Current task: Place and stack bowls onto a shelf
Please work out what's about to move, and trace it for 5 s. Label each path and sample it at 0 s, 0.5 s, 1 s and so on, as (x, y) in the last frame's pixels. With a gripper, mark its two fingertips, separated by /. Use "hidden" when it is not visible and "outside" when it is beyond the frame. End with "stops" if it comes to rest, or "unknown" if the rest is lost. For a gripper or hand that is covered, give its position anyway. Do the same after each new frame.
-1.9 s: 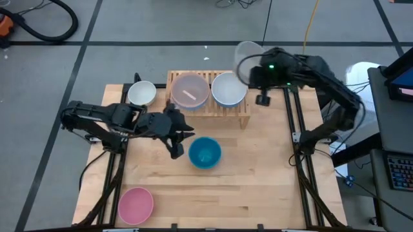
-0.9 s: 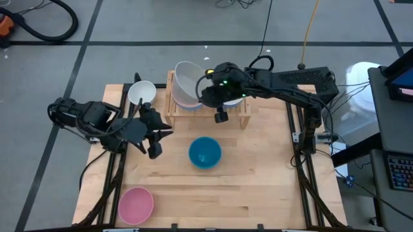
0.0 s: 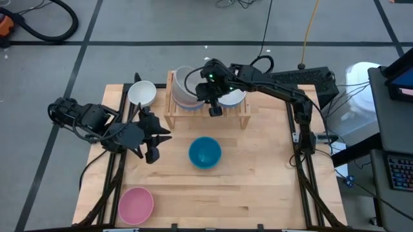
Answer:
robot's left gripper: (171, 133)/(172, 138) (171, 133)/(172, 138) (171, 129)/(172, 133) (167, 132)/(168, 137) (176, 146)/(176, 150) (195, 165)/(194, 169) (200, 164)/(199, 167) (172, 176)/(175, 177) (149, 194)/(153, 193) (149, 205)/(153, 205) (150, 209)/(154, 209)
robot's right gripper: (198, 99)/(198, 99) (196, 99)/(195, 97) (195, 95)/(194, 86) (219, 96)/(218, 86) (242, 89)/(242, 79) (252, 87)/(253, 77) (258, 90)/(258, 80) (261, 89)/(261, 79) (261, 89)/(261, 79) (260, 87)/(261, 77) (260, 86)/(260, 75)

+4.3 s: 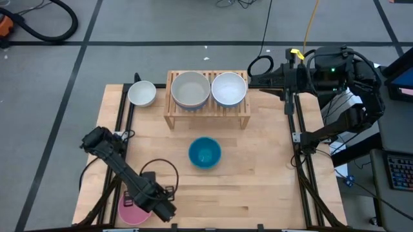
pink bowl: (136, 206) (136, 206) (136, 206) (138, 187) (143, 155) (147, 123) (163, 104) (187, 92) (211, 80) (219, 76) (223, 74)
robot's left gripper: (147, 199)/(151, 198) (150, 208)/(154, 208) (148, 210)/(152, 210) (150, 208)/(150, 208) (153, 200)/(154, 200) (161, 145)/(161, 145) (165, 107)/(165, 107) (173, 80)/(173, 80) (204, 93)/(204, 94) (216, 101)/(215, 101) (217, 91)/(216, 92)
robot's right gripper: (260, 88)/(261, 77) (260, 86)/(260, 75) (260, 86)/(260, 75) (260, 86)/(260, 75) (260, 86)/(260, 75) (270, 76)/(272, 66) (280, 74)/(282, 64) (283, 75)/(286, 65) (294, 75)/(296, 65) stops

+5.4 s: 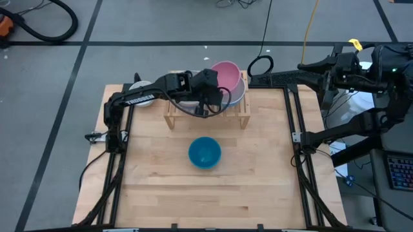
pink bowl: (224, 78) (224, 79) (222, 78) (225, 83) (228, 87) stops
robot's left gripper: (218, 92)/(217, 94) (218, 94)/(217, 96) (218, 95)/(218, 97) (221, 94)/(220, 97) (219, 93)/(218, 96) (217, 87)/(217, 91) (178, 83)/(179, 86) (163, 76)/(166, 78) (149, 79)/(152, 79) (139, 86)/(141, 85) (140, 96)/(143, 96)
robot's right gripper: (294, 77)/(296, 68) (294, 79)/(296, 70) (294, 79)/(296, 70) (294, 79)/(296, 70) (294, 79)/(296, 70) (292, 79)/(294, 70) (283, 82)/(285, 72) (277, 83)/(279, 73) stops

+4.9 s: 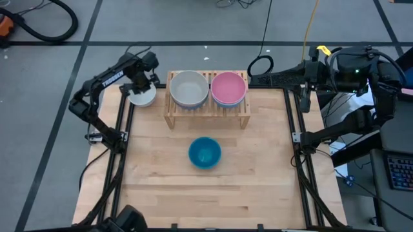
robot's left gripper: (141, 94)/(143, 93) (138, 101)/(141, 102) (142, 104)/(144, 104) (144, 108)/(146, 107) (145, 104)/(147, 102) (141, 103)/(142, 101) stops

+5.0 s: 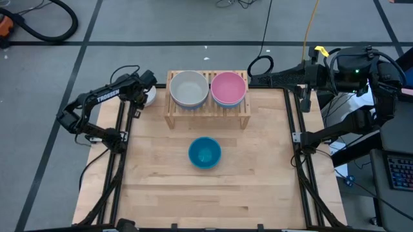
small white bowl: (142, 94) (142, 94) (143, 93) (143, 92) (143, 92) (143, 92) (142, 92) (141, 91) (139, 90) (137, 88) (129, 85)
robot's left gripper: (141, 106)/(142, 104) (141, 109)/(142, 107) (140, 107)/(141, 105) (144, 96)/(146, 94) (144, 99)/(146, 99) (141, 110)/(144, 110) (146, 101)/(148, 102) (143, 101)/(145, 102) (143, 102)/(144, 104) (144, 104)/(144, 104) (139, 104)/(139, 104)
robot's right gripper: (278, 83)/(279, 73) (278, 83)/(279, 73) (276, 83)/(278, 73) (276, 83)/(278, 73) (276, 83)/(278, 73) (270, 82)/(272, 72) (261, 88)/(262, 78) (261, 86)/(262, 76) (263, 85)/(265, 75) (263, 82)/(265, 71) (263, 81)/(265, 71)

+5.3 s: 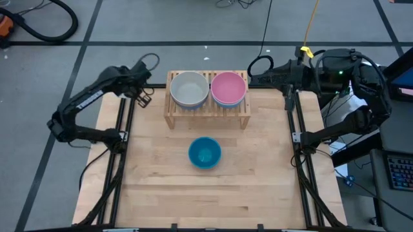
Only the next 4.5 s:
small white bowl: (124, 84) (123, 66) (159, 64) (194, 65) (212, 69) (218, 77) (219, 79) (220, 78) (224, 79) (227, 85)
robot's left gripper: (136, 94)/(136, 94) (136, 82)/(136, 82) (165, 82)/(165, 82) (195, 85)/(195, 85) (209, 90)/(209, 90) (212, 96)/(212, 96) (212, 98)/(211, 98) (212, 96)/(212, 97) (214, 96)/(214, 97) (216, 90)/(216, 92)
robot's right gripper: (265, 81)/(267, 70) (276, 78)/(278, 68) (282, 77)/(284, 66) stops

